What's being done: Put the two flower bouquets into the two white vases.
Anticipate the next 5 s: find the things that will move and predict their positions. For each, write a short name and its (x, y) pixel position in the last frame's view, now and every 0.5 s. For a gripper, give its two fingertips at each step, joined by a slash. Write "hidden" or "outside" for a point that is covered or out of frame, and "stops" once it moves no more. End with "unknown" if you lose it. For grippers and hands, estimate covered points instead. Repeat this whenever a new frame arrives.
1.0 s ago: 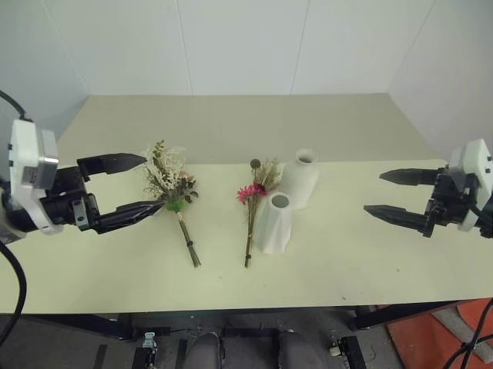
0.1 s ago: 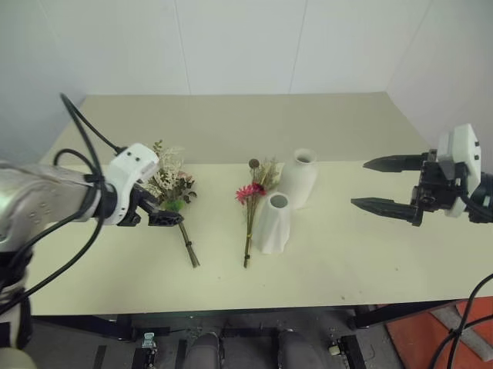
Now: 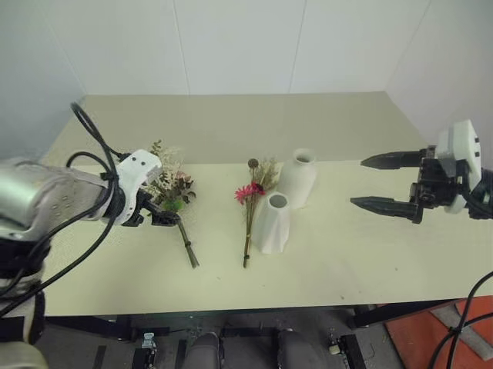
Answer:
bouquet with pale pink roses and cream sprigs: (173, 191) (173, 191) (173, 194) (179, 165) (208, 35) (279, 18) (333, 25) (338, 42) (342, 51) (339, 65) (336, 78)
left gripper: (153, 205)/(181, 220) (165, 210)/(195, 214) (173, 218)/(180, 220) (162, 195)/(168, 197) (212, 79)/(214, 84) (275, 54)/(280, 59) (324, 65)/(328, 70) (327, 88)/(332, 93) (328, 98)/(333, 103) (323, 111)/(332, 120) (317, 123)/(331, 137)
right gripper: (360, 163)/(350, 200) (353, 159)/(344, 198) (351, 162)/(344, 201) (352, 165)/(344, 204) (352, 163)/(341, 201) (361, 162)/(348, 200) (365, 156)/(348, 194) (369, 157)/(351, 194) stops

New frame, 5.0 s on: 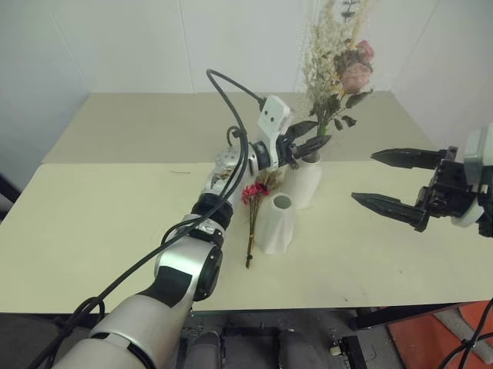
bouquet with pale pink roses and cream sprigs: (336, 78) (335, 93) stops
bouquet with magenta daisies and dried grass: (256, 199) (257, 198) (260, 197) (258, 196) (244, 188) (236, 133) (241, 77) (257, 64) (289, 63) (321, 83) (329, 113)
left gripper: (317, 123)/(331, 137) (286, 151)/(307, 165) (254, 190)/(275, 198) (245, 211)/(254, 214) (231, 196)/(236, 199) (217, 147)/(221, 150) (225, 103)/(227, 107) (242, 86)/(244, 91) (274, 86)/(276, 90) (295, 114)/(296, 118) (298, 139)/(298, 144)
right gripper: (371, 156)/(351, 194) (372, 155)/(353, 192) (373, 154)/(355, 191) (390, 157)/(370, 191) (402, 159)/(379, 191) (399, 168)/(377, 200) (401, 174)/(380, 206) (408, 181)/(387, 215) (415, 188)/(397, 222) (415, 194)/(398, 227) (417, 193)/(398, 226)

